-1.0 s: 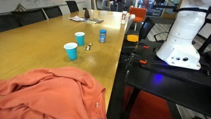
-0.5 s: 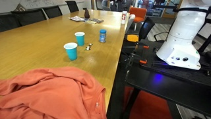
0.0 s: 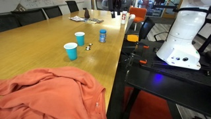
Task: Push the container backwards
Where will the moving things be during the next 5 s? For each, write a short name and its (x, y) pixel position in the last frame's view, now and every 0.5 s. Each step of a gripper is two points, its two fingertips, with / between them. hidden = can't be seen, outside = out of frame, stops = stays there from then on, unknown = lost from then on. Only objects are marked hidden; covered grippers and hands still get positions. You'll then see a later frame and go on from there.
blue-lidded jar: (103, 36) (103, 36) (103, 36) (103, 36) (102, 36) (102, 36) (101, 35) (98, 35) (96, 34) (93, 33) (90, 32)
gripper: (118, 16)/(113, 18) (117, 28)/(115, 30) (114, 34)/(114, 34) (113, 35)/(113, 35) (109, 39)/(109, 39) (106, 40)/(106, 40) (105, 41)/(104, 41) (102, 40)/(102, 40) (99, 38)/(99, 38) (96, 37)/(96, 37) (95, 36)/(94, 36)

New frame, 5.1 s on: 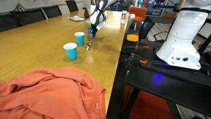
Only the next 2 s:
gripper: (94, 36)/(94, 36) (93, 36)/(93, 36) (93, 34)/(93, 34) (96, 27)/(96, 27) (100, 22)/(100, 22)

